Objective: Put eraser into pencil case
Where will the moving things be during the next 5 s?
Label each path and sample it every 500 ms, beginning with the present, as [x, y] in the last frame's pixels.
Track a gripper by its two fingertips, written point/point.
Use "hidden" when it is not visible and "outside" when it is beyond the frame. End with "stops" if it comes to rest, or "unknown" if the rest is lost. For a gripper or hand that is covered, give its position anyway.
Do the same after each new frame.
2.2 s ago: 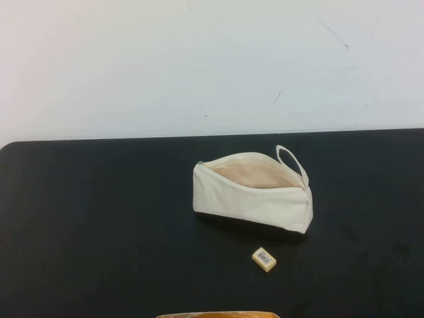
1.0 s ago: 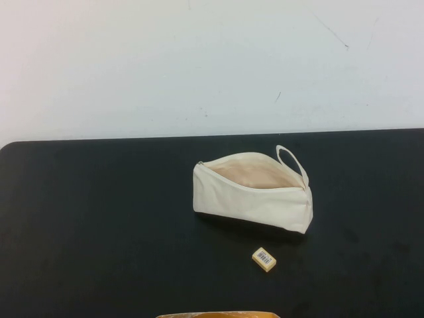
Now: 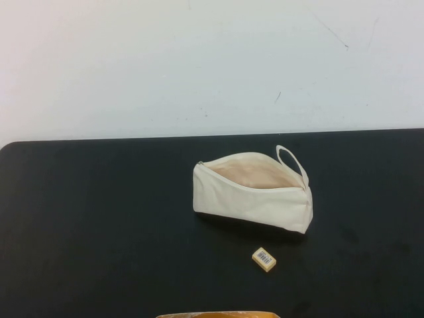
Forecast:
small yellow eraser with barcode: [264, 260] [264, 260] [264, 260] [264, 260] [264, 260] [265, 261] [265, 262] [258, 219] [248, 153] hidden hidden
robot's right gripper: outside outside outside [300, 265]/[314, 241] [261, 268]/[277, 248] [255, 269]/[270, 250] [258, 264]/[265, 255] [242, 236]/[249, 227] [245, 149]/[251, 138] [237, 163]/[253, 143] [283, 48]/[283, 47]

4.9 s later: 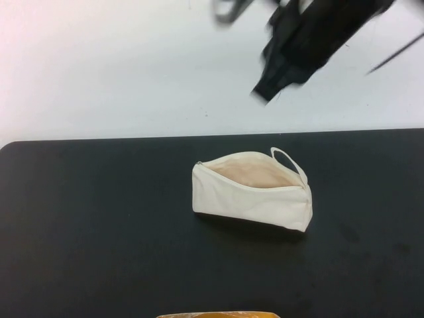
robot's right gripper: [267, 82]/[269, 80] outside outside outside outside outside outside outside outside outside outside

